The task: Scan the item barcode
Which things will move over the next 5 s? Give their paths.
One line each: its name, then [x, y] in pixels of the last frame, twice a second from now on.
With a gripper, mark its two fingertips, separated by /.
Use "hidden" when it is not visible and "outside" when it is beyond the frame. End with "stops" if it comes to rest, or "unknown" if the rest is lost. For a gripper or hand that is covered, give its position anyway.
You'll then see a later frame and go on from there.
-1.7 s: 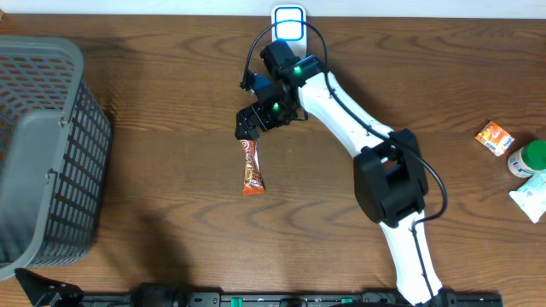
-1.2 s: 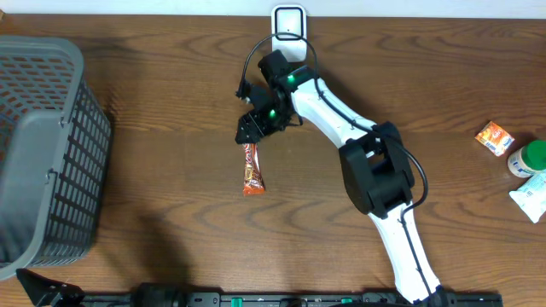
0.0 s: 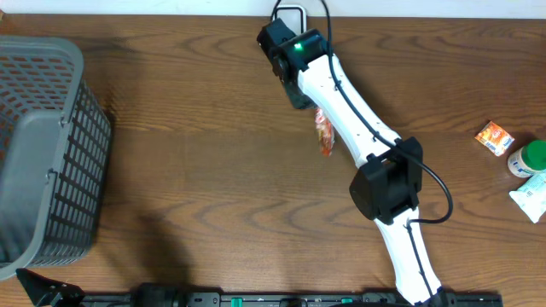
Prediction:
red-orange snack bar: [322, 125] [314, 126] [293, 157] [294, 157] [301, 159] hidden hidden [286, 165] hidden [286, 186] [286, 186]
robot's right gripper: [323, 91]/[323, 91] [314, 120]/[314, 120] [259, 161]/[276, 143] [281, 133]/[281, 133] [309, 141]/[309, 141] [302, 159]/[302, 159] [302, 153]/[302, 153] [274, 145]/[274, 145] [271, 166]/[271, 166] [249, 153]/[288, 145] [249, 152]/[286, 169]

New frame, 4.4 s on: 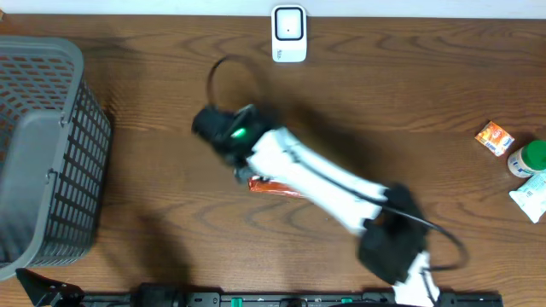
red-orange snack bar: [286, 186] [286, 186] [286, 186] [286, 186] [286, 186] [287, 193] [288, 198] [288, 198] [288, 198] [285, 196] [283, 151]
robot's right gripper: [250, 165]/[284, 149] [254, 146]/[285, 155] [250, 150]/[283, 180] [274, 160]/[290, 186] [289, 162]/[302, 188] [279, 175]/[288, 200] [284, 190]/[292, 214] [298, 189]/[306, 215] [293, 189]/[299, 210] [293, 193]/[293, 193] [298, 156]/[298, 156]

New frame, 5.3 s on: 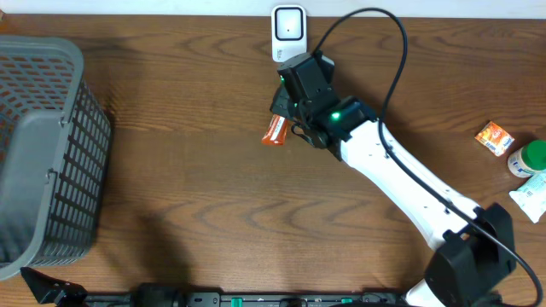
red-orange snack bar: [281, 117] [261, 93] [254, 73] [266, 72] [278, 105] [313, 147] [310, 142] stops
robot's left gripper: outside/[26, 270] outside/[26, 270] outside/[26, 270] outside/[33, 273] outside/[35, 274] stops
robot's right gripper: [286, 97]/[286, 97] [250, 69]/[250, 69] [250, 55]/[250, 55] [265, 72]/[265, 72] [279, 95]/[279, 95] [317, 138]/[320, 141] [290, 98]/[317, 119] [276, 102]/[304, 113] [295, 96]/[338, 110] [308, 121]/[348, 133] [291, 113]/[322, 124]

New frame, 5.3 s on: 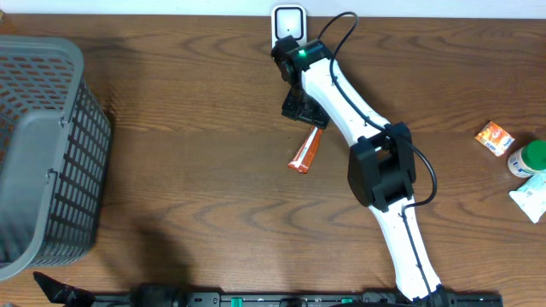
red-orange snack bar: [310, 142] [312, 144] [315, 146] [316, 148] [316, 148] [286, 121] [249, 88] [225, 53] [254, 13] [272, 31] [297, 26]
robot's right gripper: [299, 118]/[321, 125] [317, 128]/[323, 130] [318, 140]/[336, 145] [304, 125]/[330, 136] [316, 136]/[328, 141] [312, 128]/[312, 128] [251, 81]/[251, 81] [210, 43]/[210, 43] [253, 3]/[253, 3] [272, 26]/[272, 26] [302, 14]/[302, 14]

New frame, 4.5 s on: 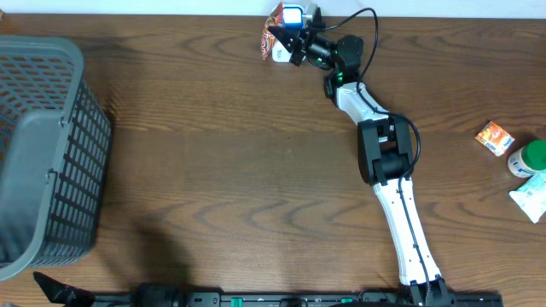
red-orange snack bar: [272, 31] [297, 26] [294, 20] [291, 15] [306, 15] [331, 14] [305, 10] hidden hidden [508, 76] [515, 105]
robot's right gripper: [272, 26]/[272, 26] [302, 14]/[302, 14] [291, 14]/[291, 14] outside [310, 4]/[310, 4] [333, 12]/[333, 12] outside outside outside [544, 45]/[544, 45] [506, 90]/outside

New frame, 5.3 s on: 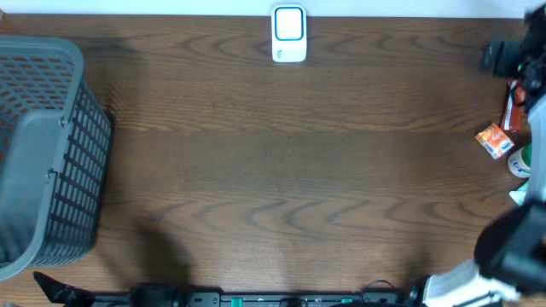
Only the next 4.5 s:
robot's right gripper: [486, 29]/[536, 32] outside [485, 63]/outside [450, 227]/[539, 209] outside [439, 284]/[544, 266] [392, 178]/[449, 159] [386, 172]/[433, 164] [383, 177]/[428, 171] [383, 177]/[428, 171]

